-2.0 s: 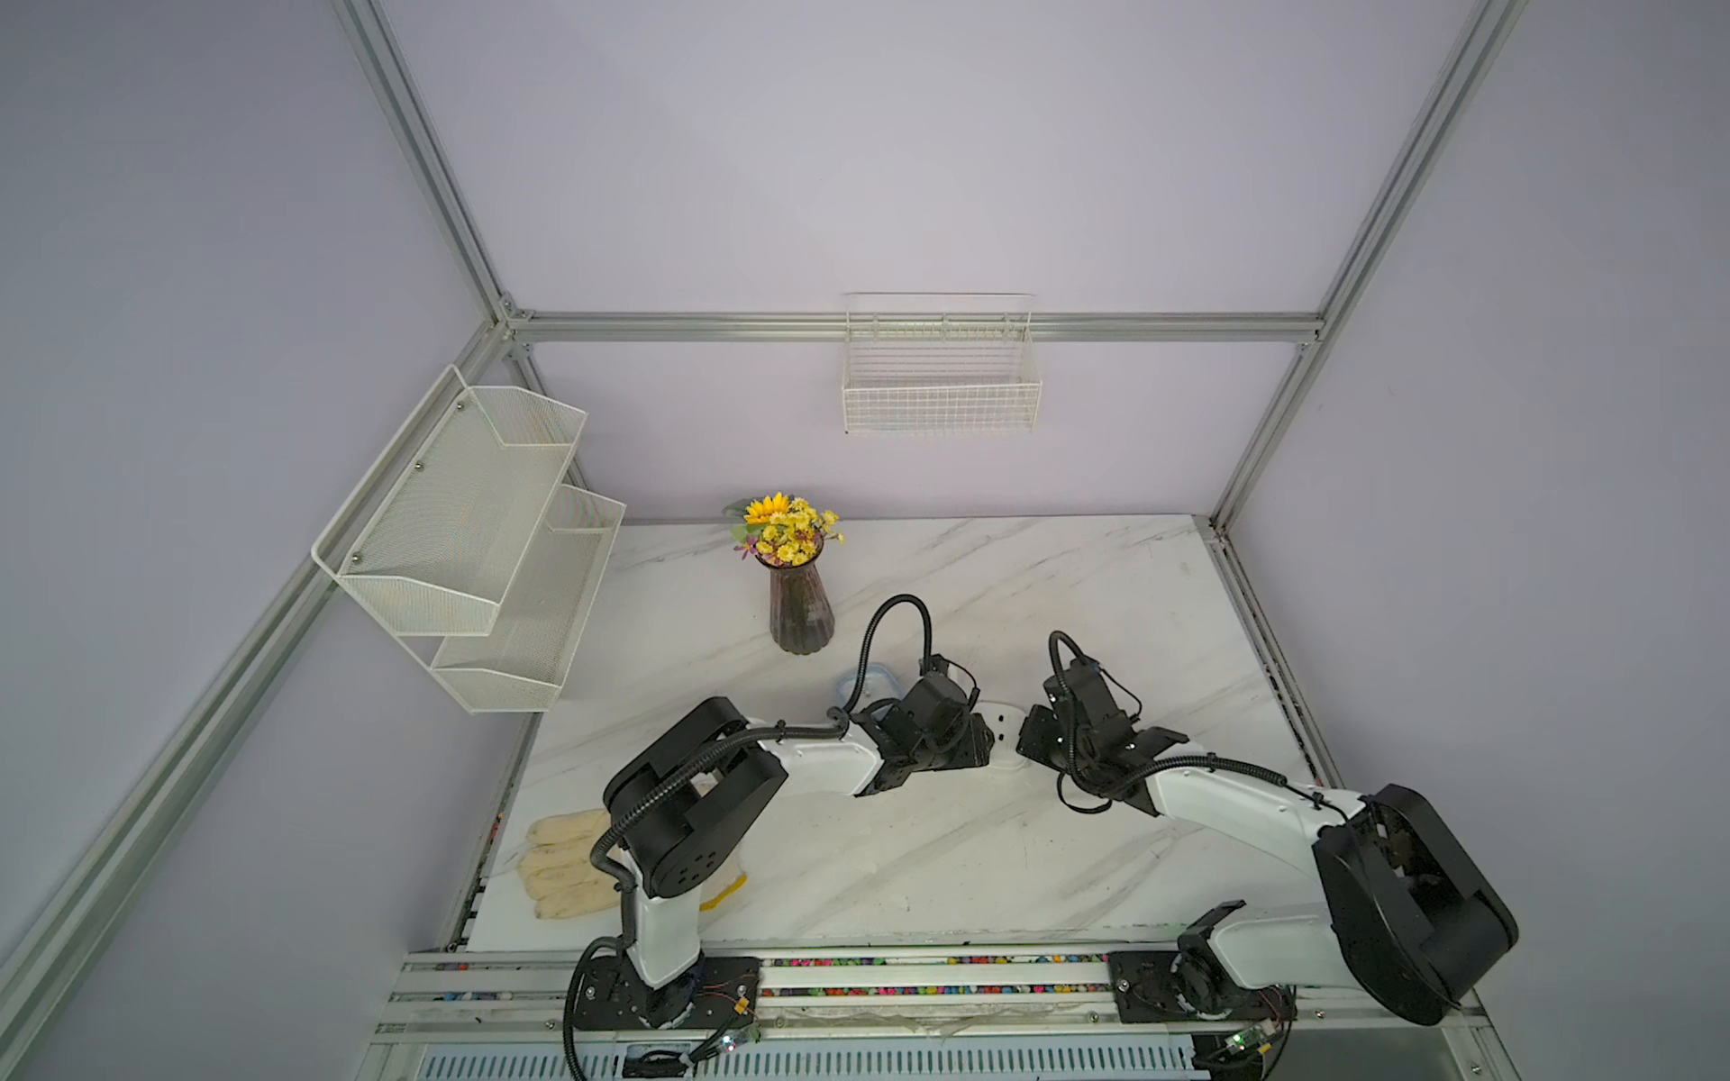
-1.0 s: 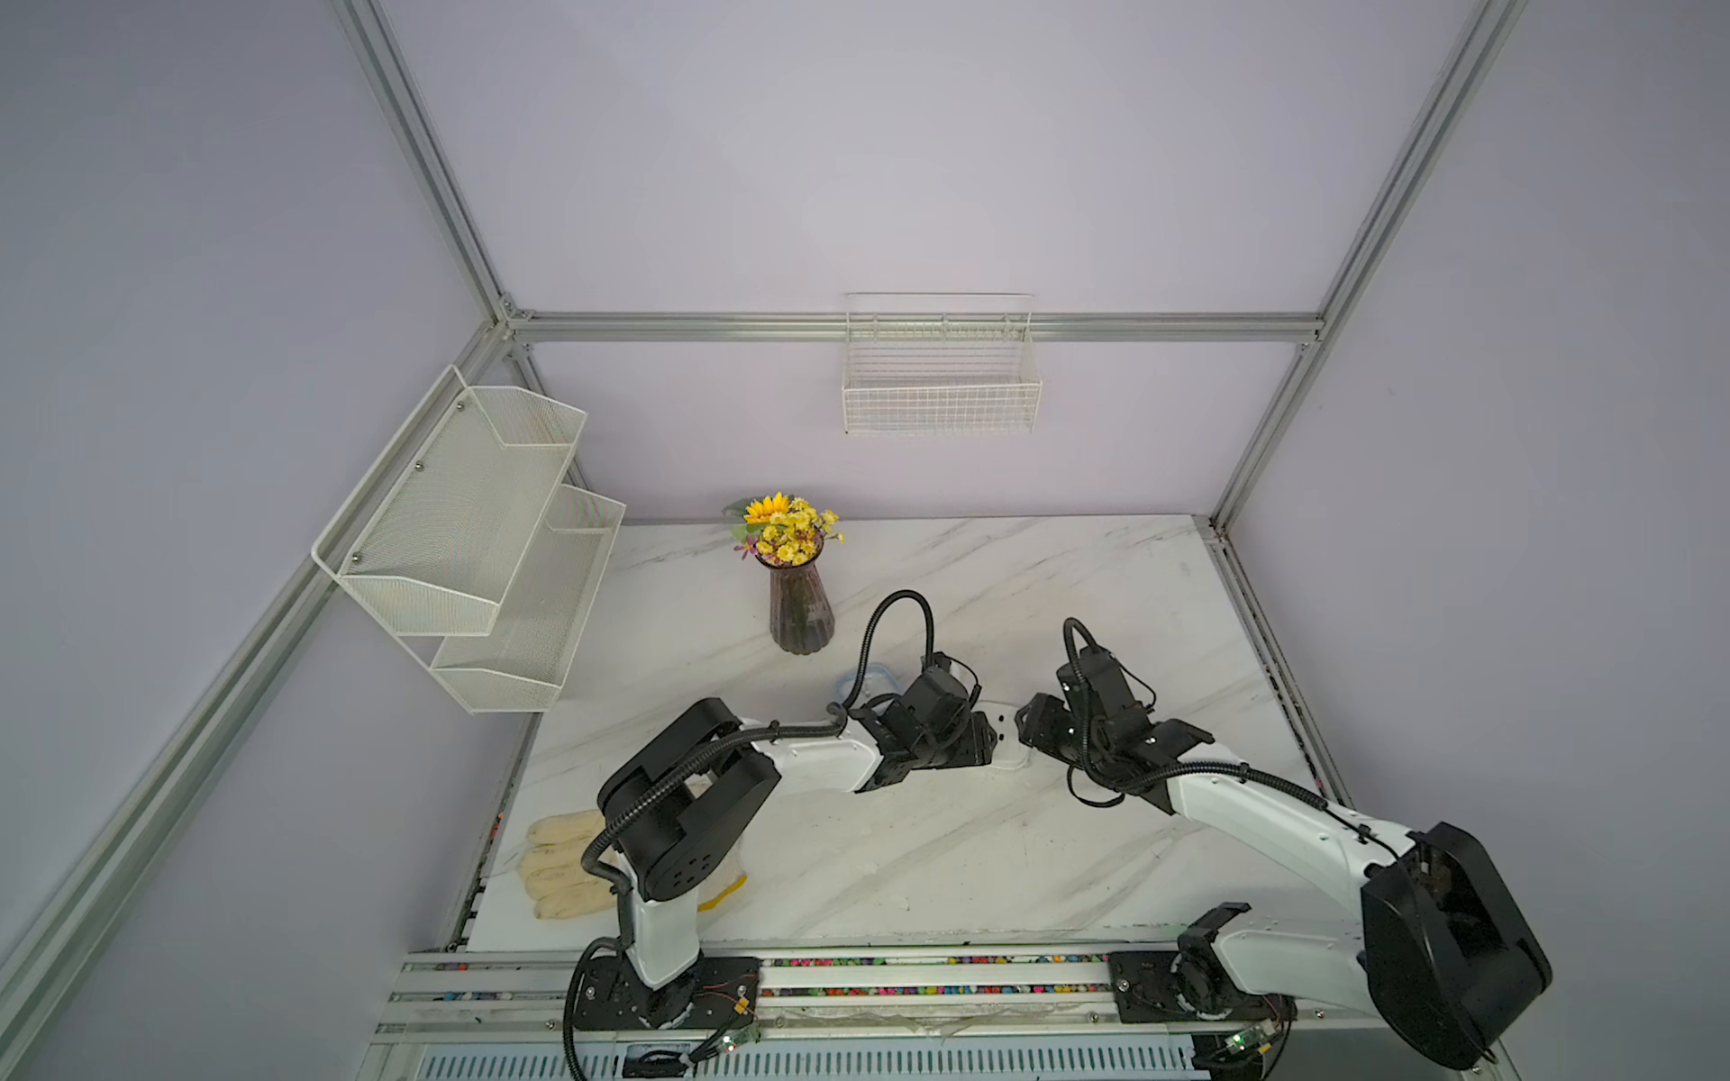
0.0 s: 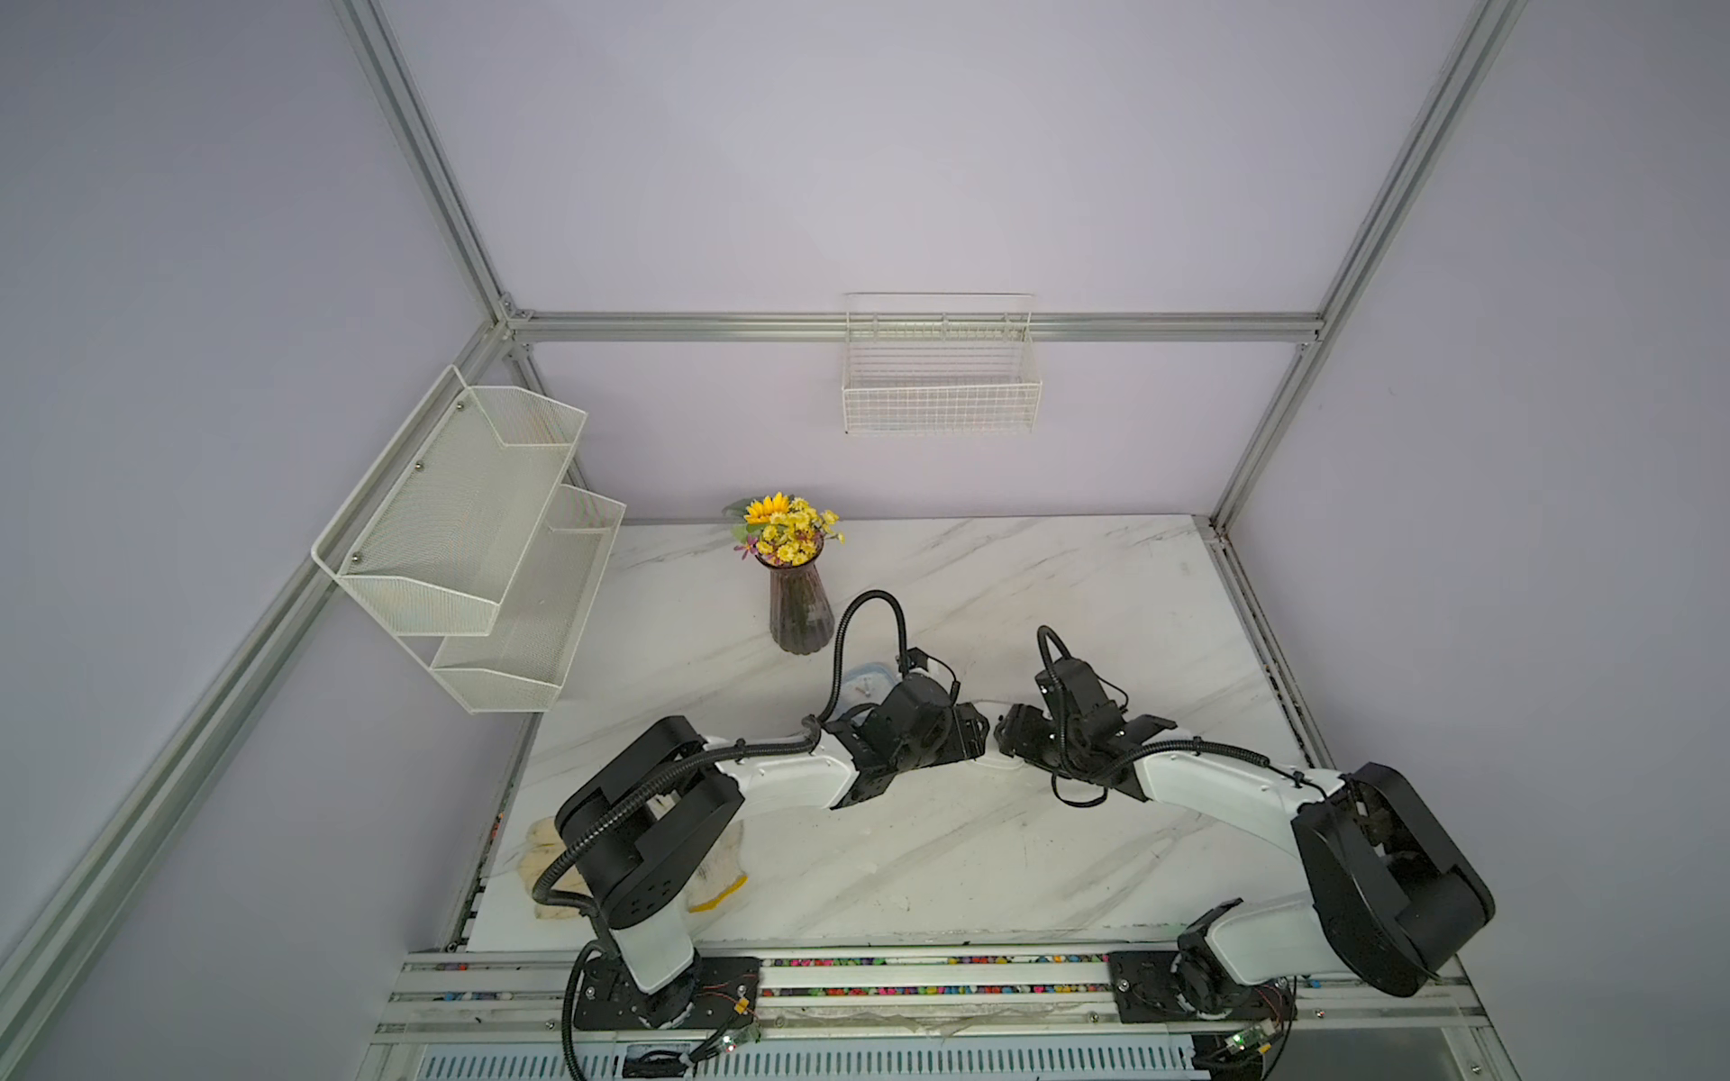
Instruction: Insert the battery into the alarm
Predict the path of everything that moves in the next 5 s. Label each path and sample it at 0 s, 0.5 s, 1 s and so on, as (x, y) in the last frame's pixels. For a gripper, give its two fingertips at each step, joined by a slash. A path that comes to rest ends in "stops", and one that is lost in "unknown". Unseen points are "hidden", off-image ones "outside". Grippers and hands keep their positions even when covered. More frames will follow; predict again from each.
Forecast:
white alarm clock: (989, 735) (990, 735) (992, 737) (992, 738) (992, 737) (991, 734) (975, 713) hidden hidden (987, 682) (992, 686)
robot's left gripper: (945, 735)/(988, 725) (940, 742)/(982, 730) (950, 745)/(987, 730) (961, 749)/(992, 733) (967, 752)/(992, 737) (971, 747)/(988, 736) (961, 725)/(983, 721) (974, 674)/(1000, 682) (983, 677)/(1001, 692) (987, 679)/(1012, 710) (1005, 695)/(1045, 732)
robot's right gripper: (996, 731)/(1032, 745) (997, 731)/(1030, 745) (998, 735)/(1029, 750) (1000, 738)/(1028, 753) (998, 737)/(1023, 755) (997, 736)/(1022, 757) (1011, 709)/(1047, 736) (1095, 683)/(1138, 717) (1141, 692)/(1185, 730) (1155, 694)/(1199, 734) (1163, 687)/(1207, 727)

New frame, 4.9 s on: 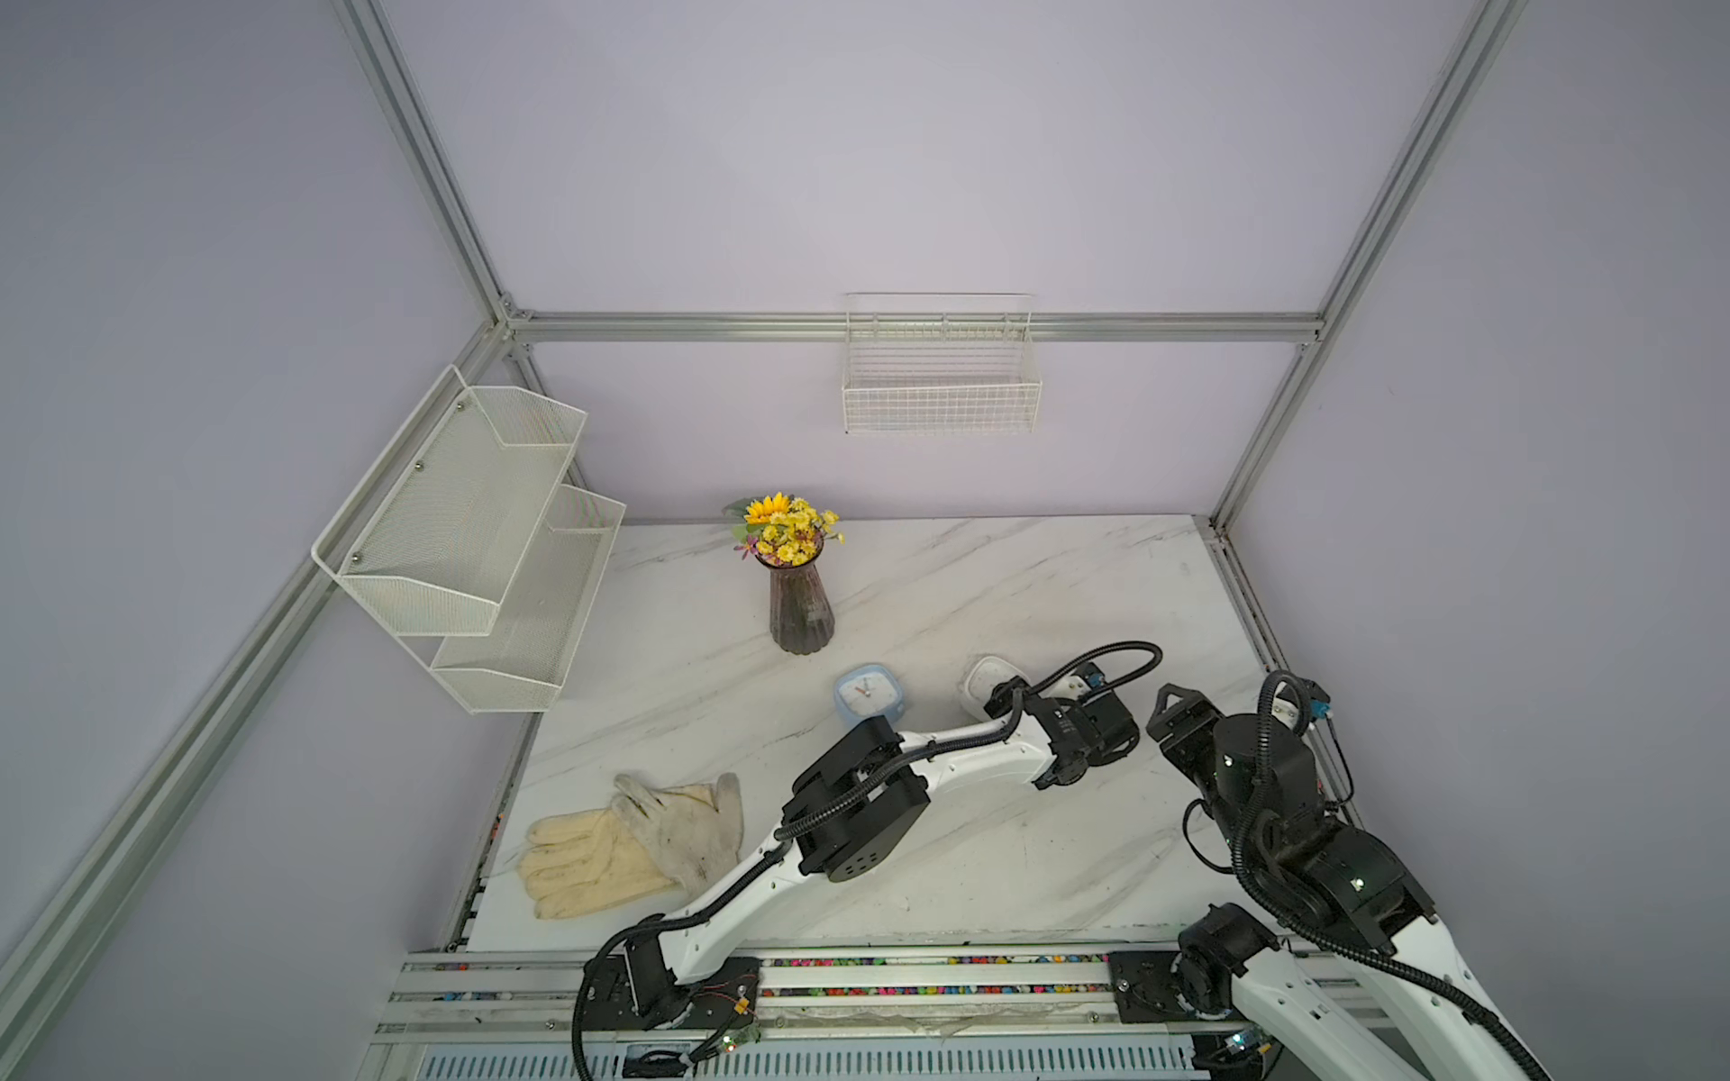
robot's left gripper: (1002, 690)/(1037, 726) (992, 695)/(1054, 725) (824, 720)/(881, 702) (810, 753)/(848, 714) (841, 732)/(870, 697) (851, 725)/(873, 694) (856, 723)/(871, 696) (862, 717)/(871, 699) (859, 719)/(872, 703) (877, 696)/(902, 693) (928, 721)/(954, 734)
robot's right gripper: (1163, 688)/(1207, 728) (1140, 677)/(1182, 710) (1016, 671)/(1054, 690) (892, 691)/(928, 696) (875, 683)/(901, 687) (875, 685)/(896, 690) (877, 692)/(897, 699) (883, 692)/(903, 700) (908, 684)/(932, 692) (956, 688)/(979, 697) (1020, 667)/(1042, 681)

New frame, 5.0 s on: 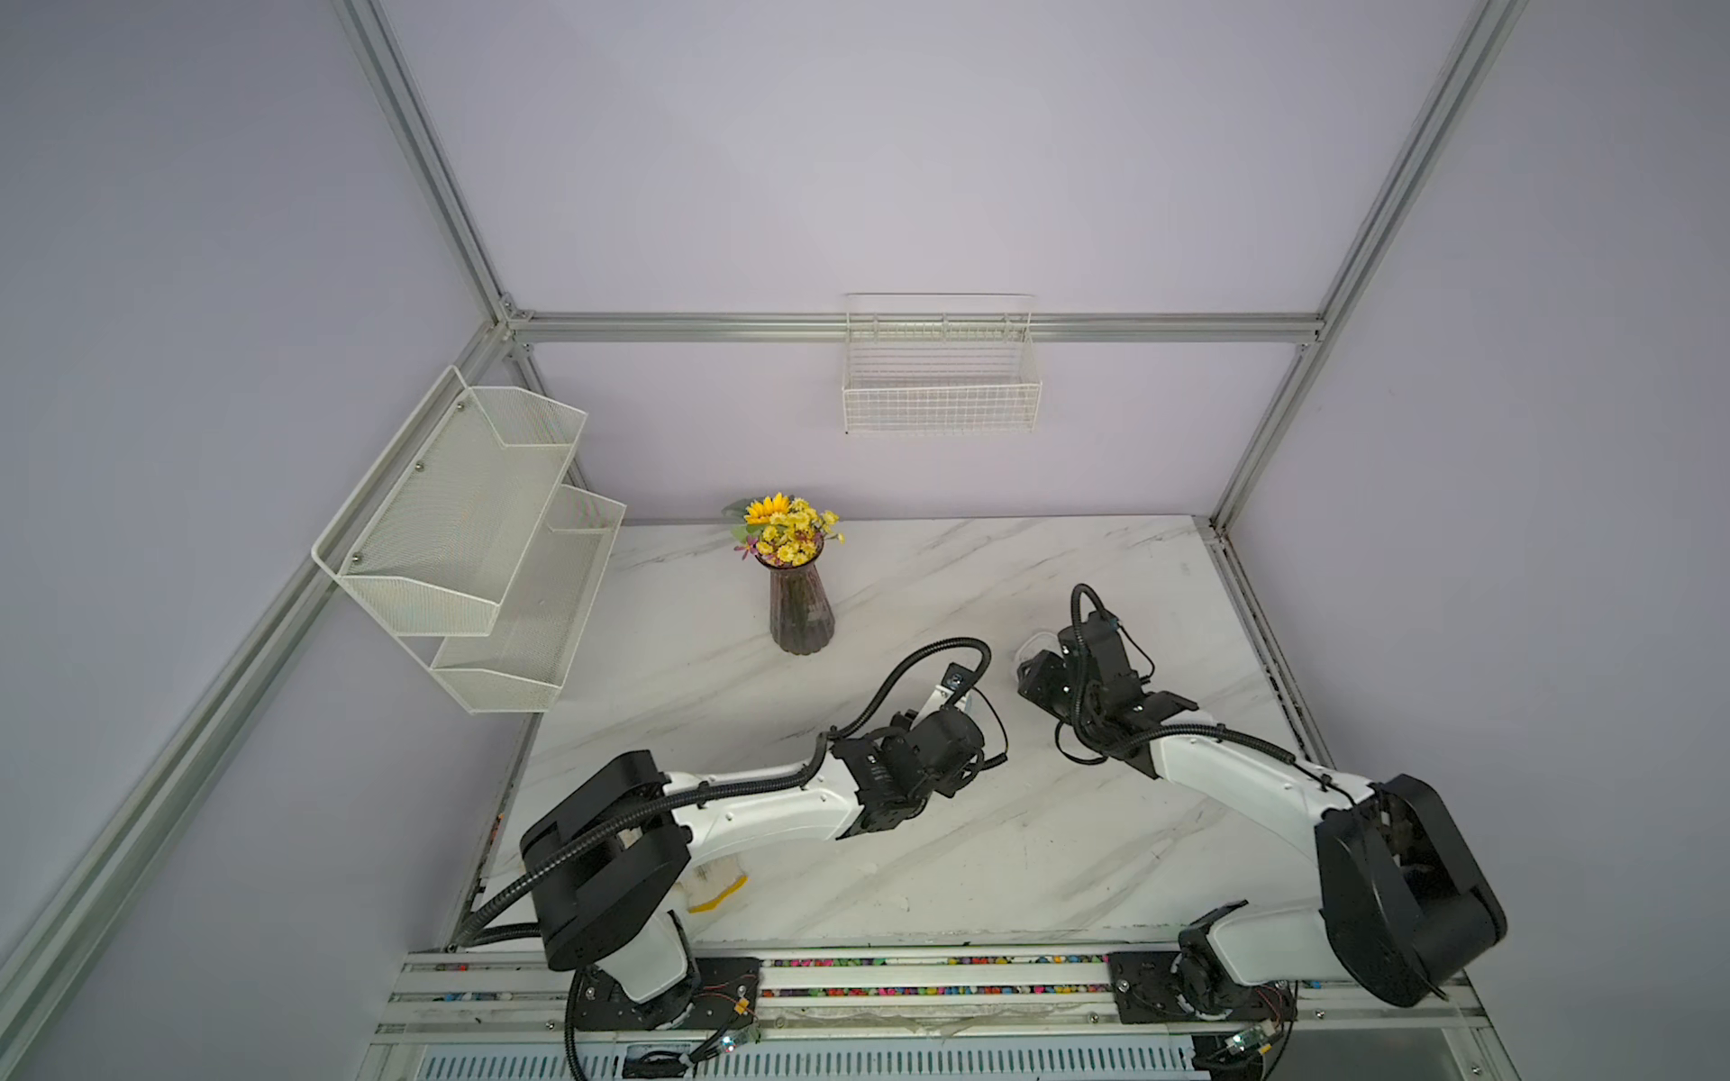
blue alarm clock: hidden (965, 719) (954, 722) (960, 722) (963, 723) (960, 725) (957, 733) (949, 749) stops
robot's left gripper: (928, 721)/(954, 734) (948, 717)/(964, 737) (946, 717)/(972, 759) (952, 742)/(992, 789) (902, 702)/(958, 705) (903, 720)/(946, 704) (906, 716)/(941, 695) (893, 728)/(928, 707) (879, 726)/(914, 705) stops
robot's right gripper: (1020, 667)/(1042, 681) (1084, 654)/(1108, 673) (1114, 655)/(1143, 677) (1108, 660)/(1137, 681) (1018, 673)/(1047, 686) (977, 679)/(1005, 690) (945, 701)/(974, 709) (929, 711)/(988, 712) (919, 742)/(978, 722) stops

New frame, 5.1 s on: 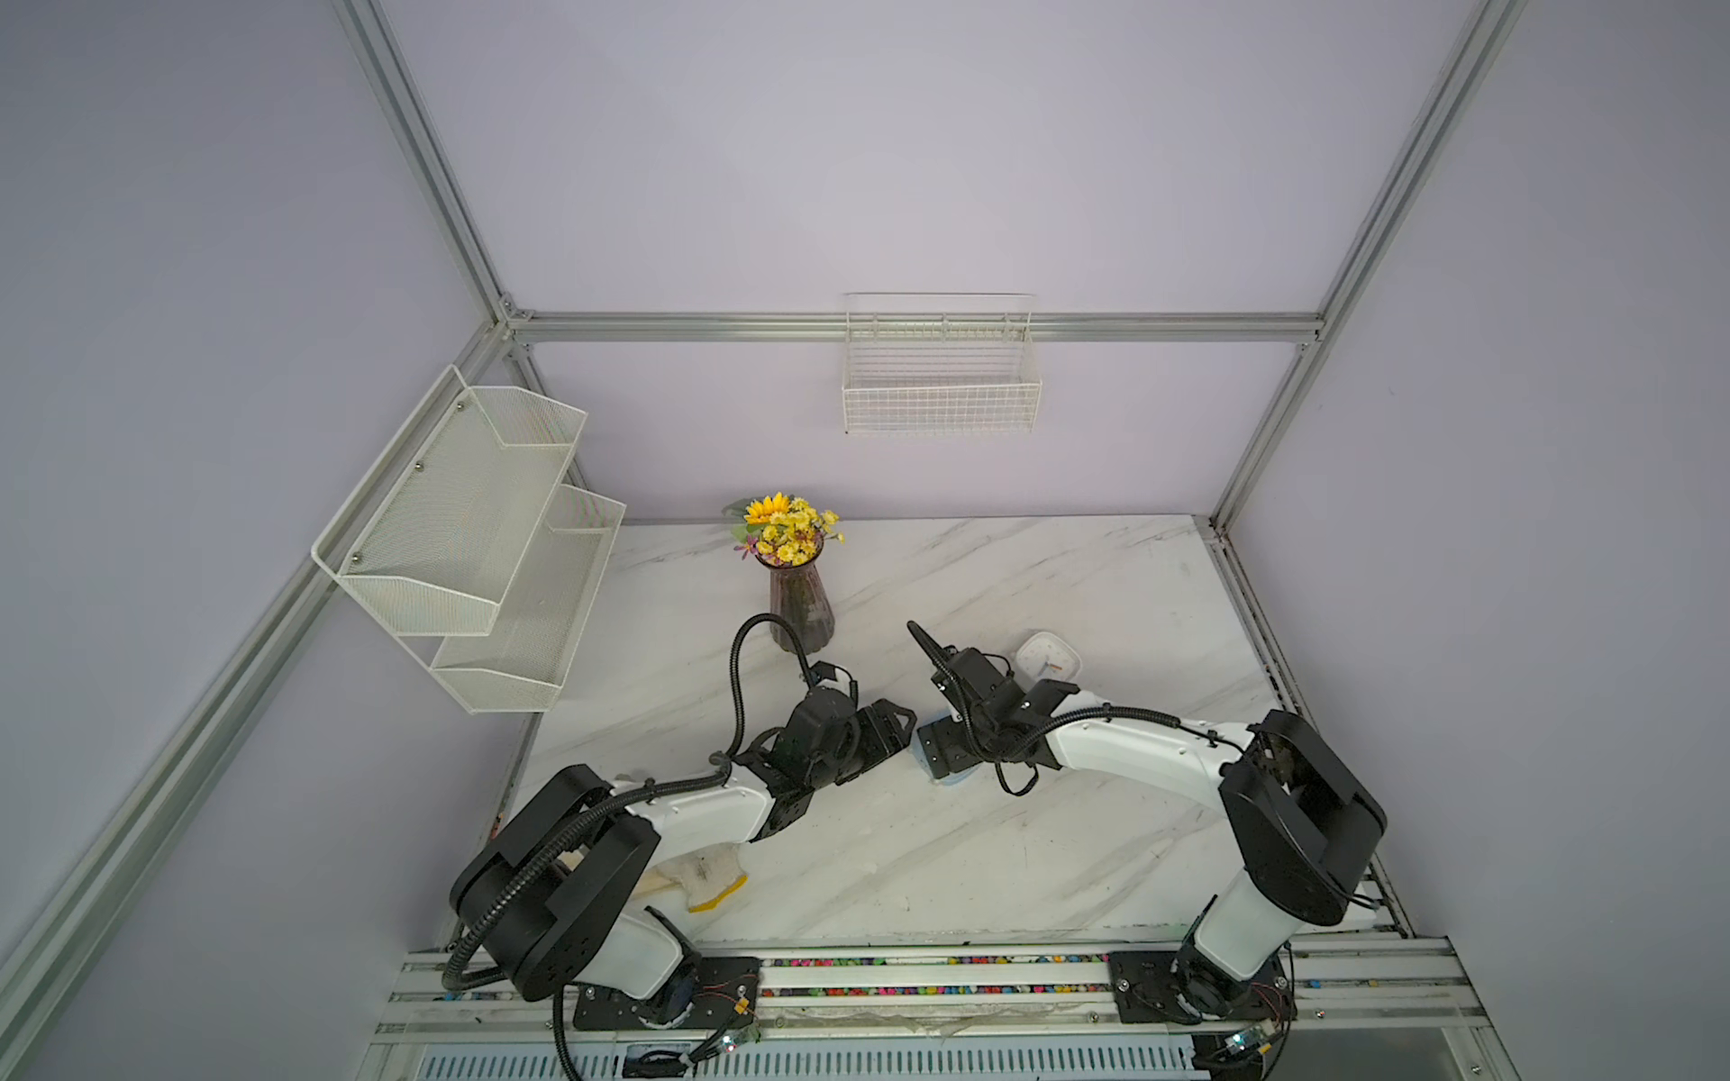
robot's right gripper: (925, 750)/(980, 726) (925, 752)/(979, 727) (927, 754)/(980, 730) (929, 752)/(977, 729) (923, 748)/(970, 728) (932, 737)/(965, 724) (924, 737)/(940, 727) stops

